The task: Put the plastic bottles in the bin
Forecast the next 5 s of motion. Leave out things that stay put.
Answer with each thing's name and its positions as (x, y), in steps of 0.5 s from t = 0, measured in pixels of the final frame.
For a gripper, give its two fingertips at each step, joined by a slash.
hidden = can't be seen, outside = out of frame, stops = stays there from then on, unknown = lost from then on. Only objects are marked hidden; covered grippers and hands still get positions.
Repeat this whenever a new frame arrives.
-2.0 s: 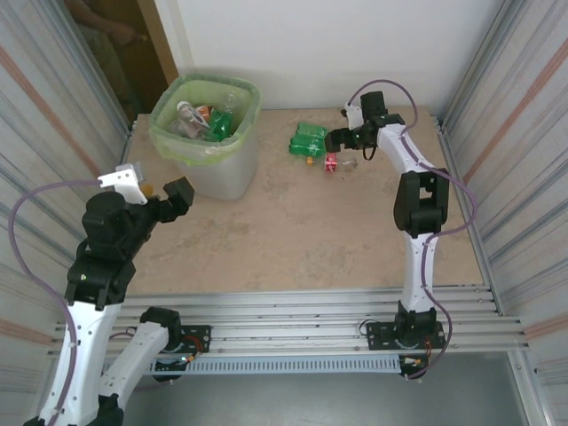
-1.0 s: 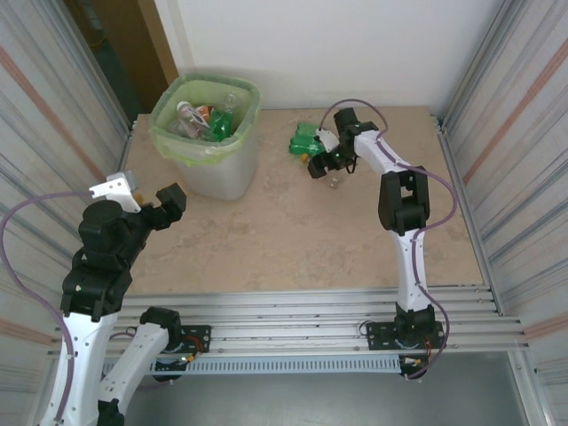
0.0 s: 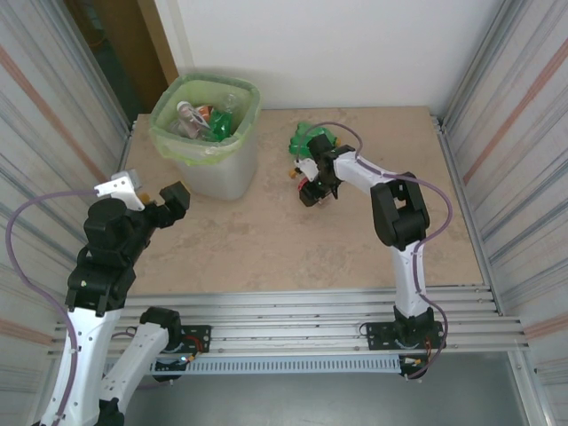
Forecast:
clear bottle with red label: (312, 187) (302, 167) (294, 155) (289, 154) (280, 142) (231, 99) (200, 82) (192, 89) (191, 98) hidden hidden
robot's left gripper: (150, 194)/(181, 183) (174, 176)/(203, 169) (243, 139)/(268, 138) (269, 127)/(281, 126) (270, 120)/(276, 120) (207, 74)/(214, 72) (172, 54)/(182, 52) (191, 59)/(202, 61) (206, 66)/(218, 71) (214, 76)/(234, 86) (221, 83)/(249, 97)
robot's right gripper: (307, 200)/(319, 191) (296, 179)/(309, 167) (286, 168)/(301, 155) (278, 165)/(291, 151) (271, 165)/(295, 143) (286, 158)/(315, 139) (297, 145)/(330, 133) (308, 140)/(340, 132) (311, 146)/(343, 139) (315, 145)/(347, 139) (319, 143)/(352, 138)

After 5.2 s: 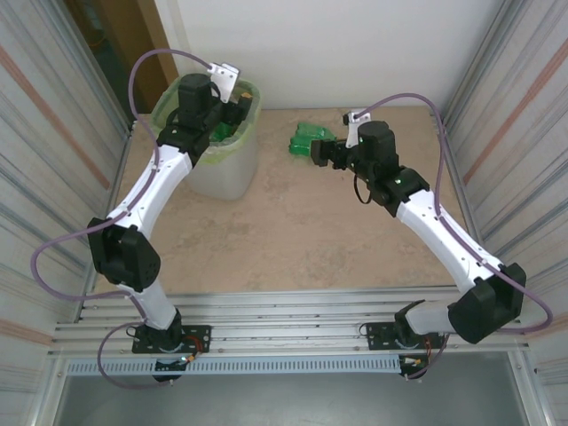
green plastic bottle: (311, 147) (311, 147) (311, 147) (311, 147) (311, 147) (307, 147) (298, 149) (294, 145) (294, 136) (294, 128) (284, 126)
robot's left gripper: (215, 82)/(244, 95) (203, 88)/(228, 97) (194, 85)/(224, 92) (181, 104)/(217, 110) (174, 137)/(209, 139) (178, 140)/(213, 141) (182, 139)/(216, 140) (182, 138)/(216, 139) (179, 141)/(213, 139) (194, 141)/(224, 137) (244, 136)/(266, 136)
robot's right gripper: (318, 141)/(351, 138) (321, 136)/(353, 136) (316, 127)/(345, 128) (311, 132)/(336, 130) (305, 137)/(328, 134) (303, 146)/(326, 142) (293, 160)/(313, 151) (298, 167)/(309, 162) (297, 172)/(304, 168) (300, 151)/(309, 146) (291, 145)/(301, 140)

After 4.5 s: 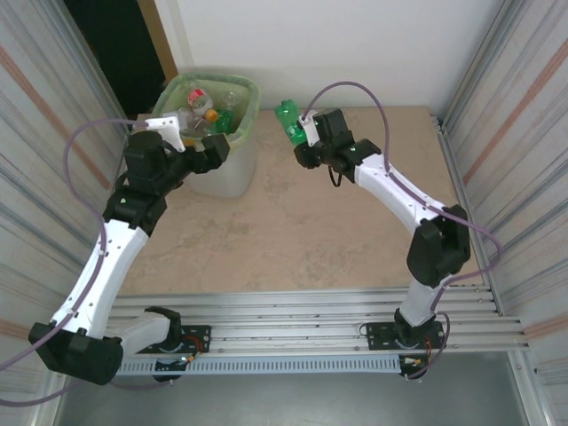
green plastic bottle: (294, 128) (284, 126) (274, 124) (264, 122) (239, 96) (219, 86) (221, 104) (228, 116) stops
robot's left gripper: (195, 141)/(224, 137) (245, 136)/(267, 136) (263, 125)/(281, 125) (265, 122)/(277, 120) (238, 92)/(251, 89) (212, 84)/(225, 79) (209, 98)/(228, 92) (209, 95)/(226, 92) (222, 97)/(238, 96) (221, 109)/(244, 109) (188, 127)/(223, 127)
robot's right gripper: (300, 151)/(309, 146) (291, 145)/(300, 140) (278, 149)/(287, 143) (268, 152)/(277, 146) (261, 157)/(290, 137) (277, 153)/(310, 137) (287, 152)/(321, 140) (287, 152)/(321, 140) (300, 145)/(335, 139) (324, 133)/(355, 133) (327, 134)/(355, 136)

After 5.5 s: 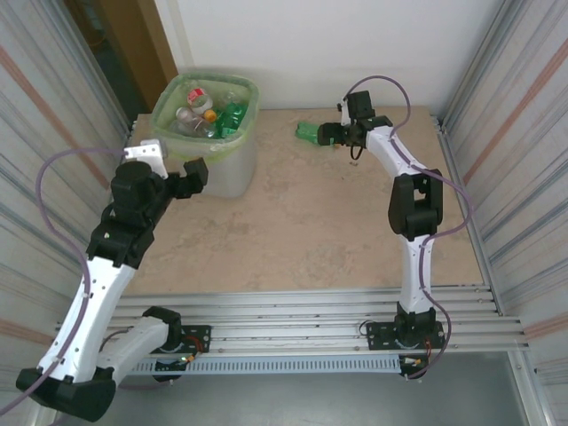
green plastic bottle: (316, 134) (316, 134) (313, 136) (309, 138) (305, 140) (302, 142) (300, 147) (302, 156) (304, 155) (294, 146) (282, 142)
robot's left gripper: (163, 164)/(199, 160) (155, 195)/(189, 187) (152, 201)/(185, 191) (153, 203)/(186, 192) (152, 203)/(185, 192) (150, 205)/(184, 194) (149, 205)/(183, 194) (150, 203)/(183, 192) (166, 193)/(197, 184) (206, 170)/(233, 169) (249, 147)/(272, 150)
robot's right gripper: (323, 137)/(349, 137) (319, 129)/(344, 126) (306, 142)/(329, 131) (306, 141)/(327, 129) (303, 149)/(320, 138) (300, 155)/(311, 147) (299, 159)/(310, 150) (303, 168)/(314, 161) (303, 170)/(316, 163) (292, 156)/(306, 149) (274, 162)/(287, 151)

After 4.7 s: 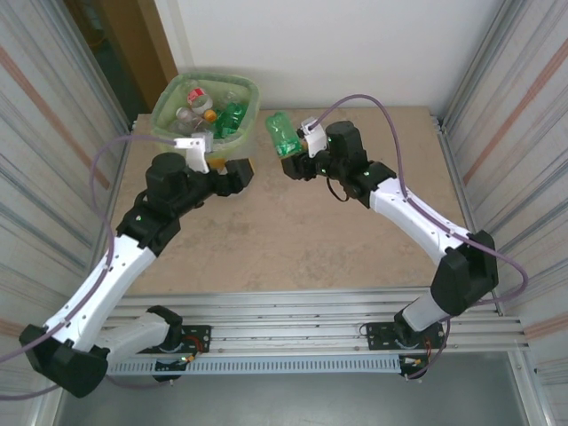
green plastic bottle: (287, 142) (278, 142) (270, 143) (261, 143) (238, 119) (214, 95) (212, 96) (216, 104) (223, 108) stops
robot's left gripper: (226, 161)/(251, 162) (255, 144)/(277, 147) (254, 143)/(277, 144) (256, 140)/(270, 141) (222, 103)/(236, 100) (201, 83)/(213, 77) (200, 90)/(218, 84) (207, 86)/(221, 86) (208, 90)/(219, 91) (206, 91)/(223, 92) (198, 78)/(227, 81)
robot's right gripper: (284, 158)/(298, 149) (268, 165)/(282, 153) (262, 169)/(275, 156) (261, 168)/(274, 155) (262, 165)/(289, 141) (279, 165)/(309, 144) (287, 165)/(318, 145) (287, 166)/(317, 146) (287, 165)/(318, 146) (288, 165)/(318, 147) (306, 161)/(339, 145)

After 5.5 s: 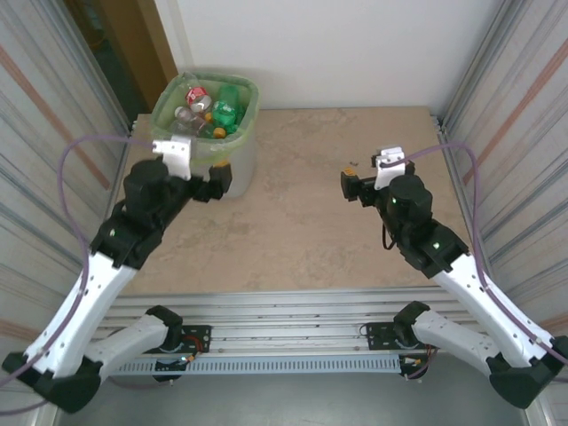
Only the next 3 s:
robot's left gripper: (188, 155)/(225, 162) (164, 208)/(201, 208) (144, 217)/(178, 210) (151, 208)/(184, 204) (166, 202)/(197, 202) (174, 196)/(203, 198) (177, 197)/(206, 200)
robot's right gripper: (351, 168)/(390, 160) (376, 180)/(416, 179) (384, 195)/(421, 198) (398, 196)/(432, 204) (394, 195)/(425, 202) (393, 206)/(423, 213) (383, 199)/(410, 203)

